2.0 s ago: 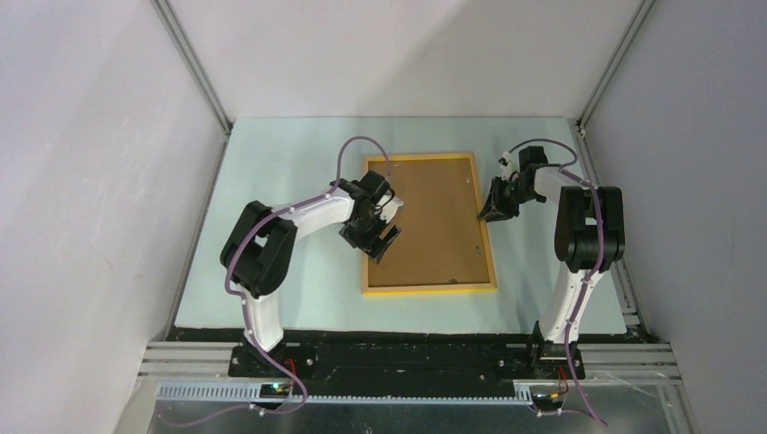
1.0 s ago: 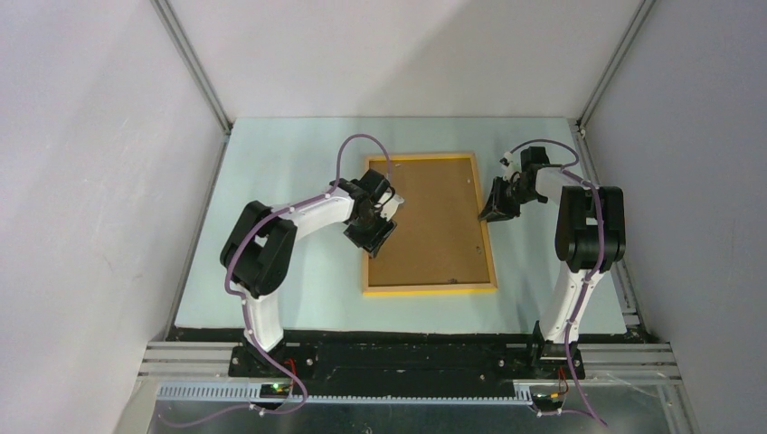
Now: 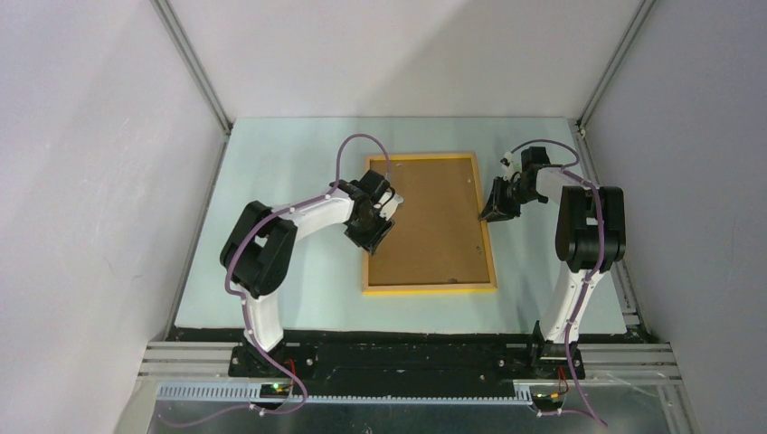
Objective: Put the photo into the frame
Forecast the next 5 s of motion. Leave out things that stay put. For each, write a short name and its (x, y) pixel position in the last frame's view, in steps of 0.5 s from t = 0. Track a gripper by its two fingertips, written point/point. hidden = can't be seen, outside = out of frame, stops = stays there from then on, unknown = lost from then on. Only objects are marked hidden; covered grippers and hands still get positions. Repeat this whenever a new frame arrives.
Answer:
robot's left gripper: (362, 246)/(373, 254) (356, 239)/(377, 255) (344, 218)/(370, 233) (338, 202)/(366, 209) (350, 205)/(374, 207) (359, 211)/(373, 212) (367, 213)/(371, 213) stops
robot's right gripper: (482, 219)/(486, 220) (482, 219)/(486, 220) (482, 218)/(486, 220) (482, 219)/(485, 220) (483, 220)/(486, 222) (483, 222)/(486, 223) (483, 222)/(487, 223) (481, 220)/(492, 225) (477, 237)/(494, 239) (474, 249)/(491, 247) (475, 251)/(491, 247)

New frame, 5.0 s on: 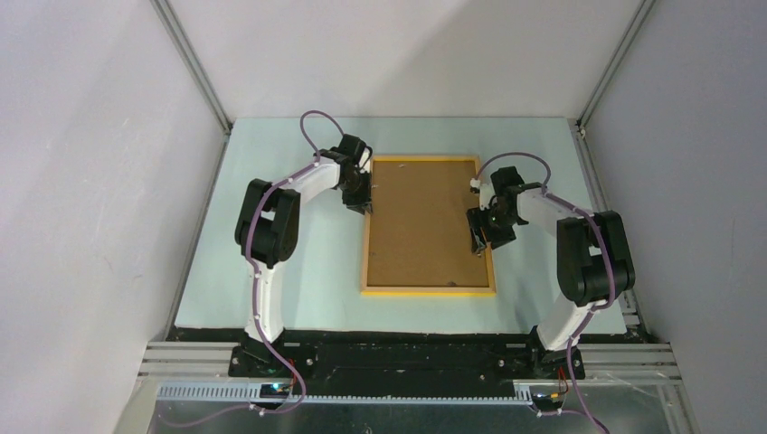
wooden picture frame with brown backing: (427, 224) (427, 224) (427, 224) (427, 224) (427, 224) (427, 224) (427, 225) (428, 227) (429, 232) (430, 238) (430, 240)
robot's right gripper: (475, 251)/(491, 247) (478, 251)/(490, 248) (481, 250)/(490, 247) (481, 251)/(490, 247) (482, 251)/(490, 247) (482, 252)/(491, 247) (485, 250)/(500, 245) (485, 207)/(501, 205) (483, 193)/(500, 194) (481, 194)/(497, 195) (477, 196)/(493, 197)

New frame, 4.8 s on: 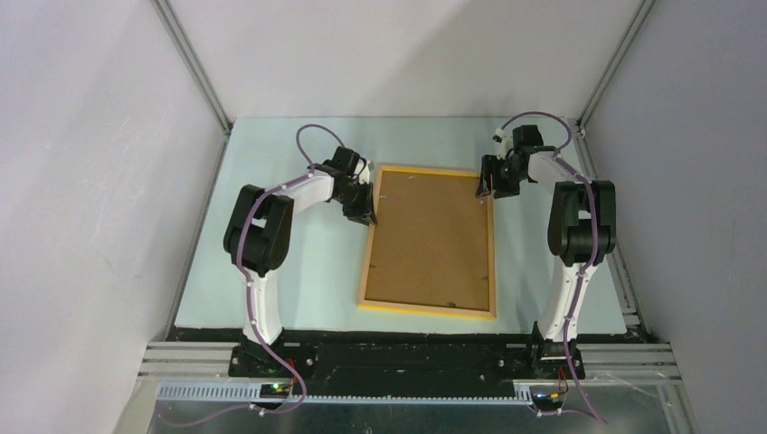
robot's right gripper: (478, 195)/(494, 196) (477, 200)/(492, 200) (480, 200)/(491, 200) (484, 200)/(491, 200) (485, 199)/(492, 200) (481, 204)/(496, 205) (484, 220)/(498, 221) (483, 228)/(495, 229) (486, 233)/(492, 233) (487, 230)/(492, 230) (485, 205)/(489, 205)

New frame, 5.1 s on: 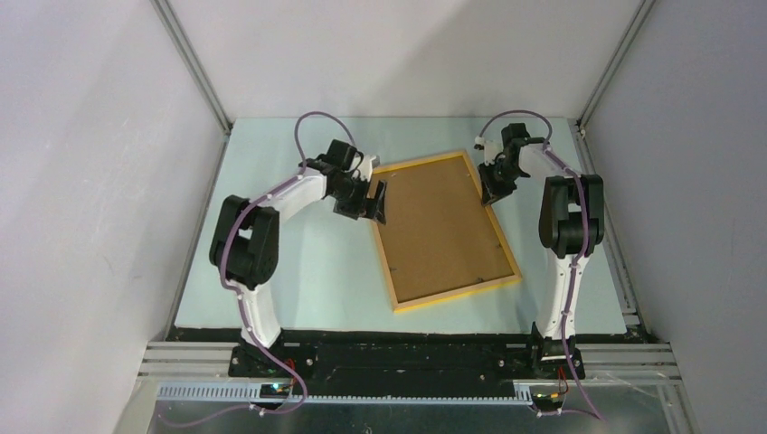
wooden picture frame with brown backing: (440, 230) (437, 235) (433, 246) (427, 246) (422, 246) (418, 245) (421, 243) (430, 238) (428, 231) stops
robot's left gripper: (359, 218)/(384, 222) (341, 201)/(367, 214) (341, 188)/(368, 200) (345, 195)/(371, 207) (349, 196)/(373, 204) (354, 192)/(374, 195) (363, 195)/(363, 195) (359, 206)/(359, 206) (351, 217)/(352, 217) (355, 224)/(355, 224) (355, 234)/(359, 232)
robot's right gripper: (485, 204)/(489, 203) (480, 206)/(483, 204) (475, 212)/(478, 210) (471, 211)/(474, 208) (459, 206)/(461, 203) (454, 205)/(456, 202) (452, 202)/(454, 199) (464, 201)/(484, 189) (499, 220)/(525, 217) (500, 227)/(515, 228) (506, 225)/(515, 226)

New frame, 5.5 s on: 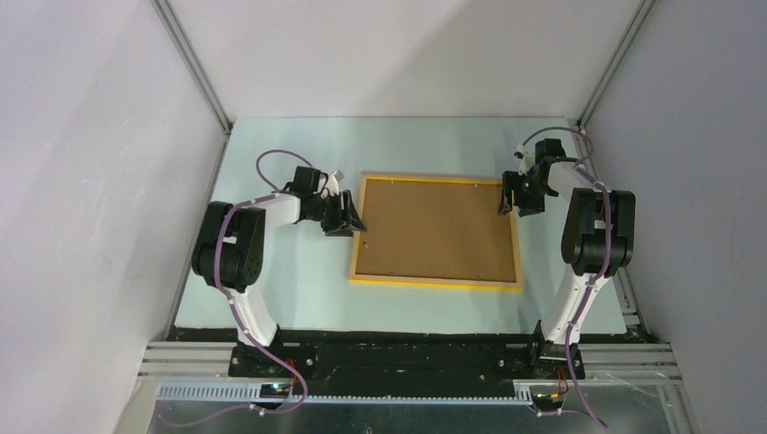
robot's left gripper: (352, 234)/(365, 229) (351, 232)/(365, 229) (351, 232)/(364, 229) (351, 232)/(364, 229) (351, 232)/(364, 229) (351, 232)/(364, 229) (350, 231)/(363, 228) (346, 230)/(363, 226) (348, 233)/(369, 233) (347, 243)/(367, 246) (348, 242)/(368, 246)
robot's right gripper: (500, 213)/(519, 215) (502, 208)/(515, 210) (504, 208)/(514, 210) (505, 209)/(513, 209) (507, 210)/(514, 209) (509, 212)/(521, 213) (507, 227)/(519, 228) stops

